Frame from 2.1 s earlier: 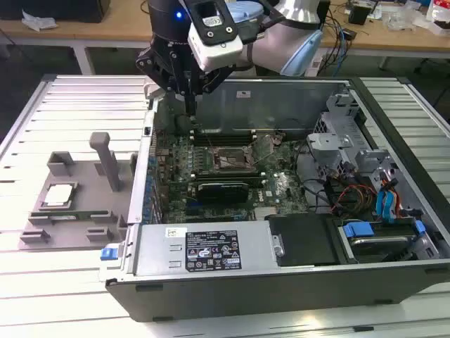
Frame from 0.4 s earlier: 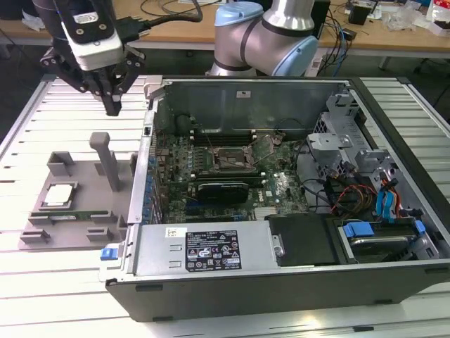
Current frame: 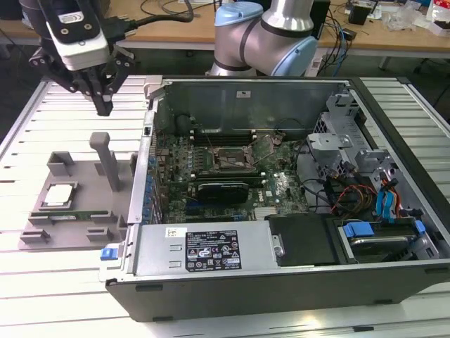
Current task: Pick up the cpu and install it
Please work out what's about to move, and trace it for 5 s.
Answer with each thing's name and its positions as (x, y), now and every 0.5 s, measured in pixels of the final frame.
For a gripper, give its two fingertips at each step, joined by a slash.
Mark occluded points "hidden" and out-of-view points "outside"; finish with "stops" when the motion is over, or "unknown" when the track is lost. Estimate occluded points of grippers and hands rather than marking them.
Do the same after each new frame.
gripper: (111, 114)/(111, 114) (102, 114)/(102, 114) (91, 114)/(91, 114) (80, 114)/(79, 114) (67, 114)/(67, 114) (57, 114)/(57, 114) (45, 115)/(44, 115) (37, 116)/(36, 116) stops

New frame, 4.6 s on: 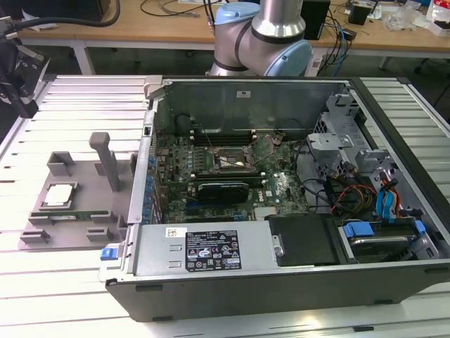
gripper: (35, 116)/(34, 116) (35, 116)/(34, 116) (43, 116)/(25, 116) (50, 115)/(16, 115) (50, 117)/(14, 118) (50, 118)/(15, 118) (51, 120)/(16, 121) (52, 122)/(17, 123) (53, 123)/(18, 124) (54, 126)/(20, 126) (55, 127)/(21, 128)

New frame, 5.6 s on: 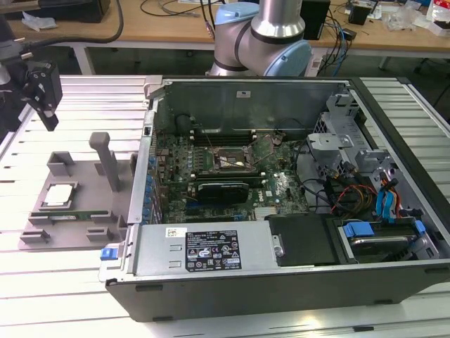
gripper: (56, 129)/(22, 130) (57, 131)/(23, 131) (57, 132)/(24, 133) (58, 134)/(25, 134) (59, 135)/(26, 136) (60, 137)/(27, 137) (61, 138)/(28, 139) (61, 140)/(29, 141) (62, 141)/(30, 142) (63, 143)/(31, 144) (64, 145)/(32, 146)

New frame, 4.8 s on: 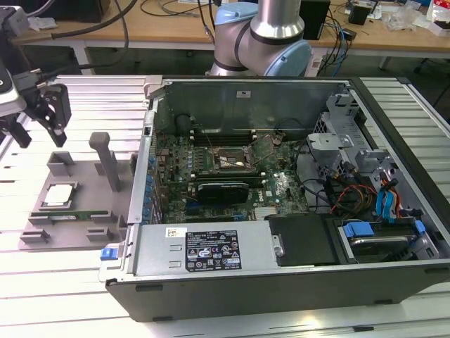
gripper: (64, 144)/(32, 145) (65, 146)/(33, 147) (66, 148)/(34, 149) (67, 150)/(35, 150) (67, 151)/(36, 152) (68, 153)/(37, 154) (69, 154)/(38, 155) (70, 156)/(39, 156) (70, 157)/(40, 158) stops

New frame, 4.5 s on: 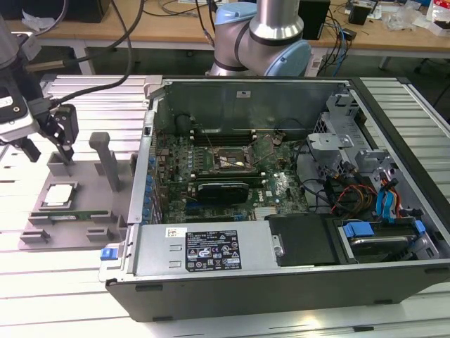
gripper: (71, 159)/(41, 159) (72, 160)/(42, 161) (73, 161)/(43, 162) (73, 162)/(44, 163) (74, 164)/(44, 164) (74, 165)/(44, 165) (74, 166)/(45, 166) (75, 167)/(46, 168) (75, 170)/(46, 170) (67, 171)/(38, 172) (67, 172)/(38, 173)

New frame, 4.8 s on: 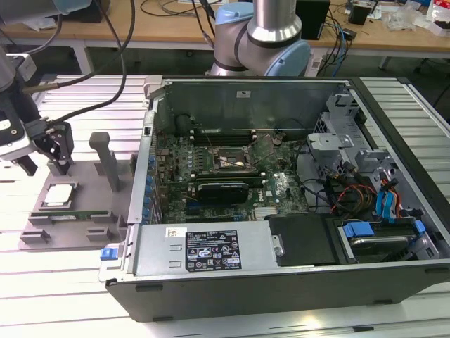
gripper: (67, 172)/(38, 173) (67, 173)/(38, 174) (68, 174)/(39, 175) (70, 177)/(41, 178) (71, 179)/(42, 180) (72, 182)/(44, 183) (73, 185)/(45, 187) (74, 189)/(46, 191) (75, 192)/(48, 194) stops

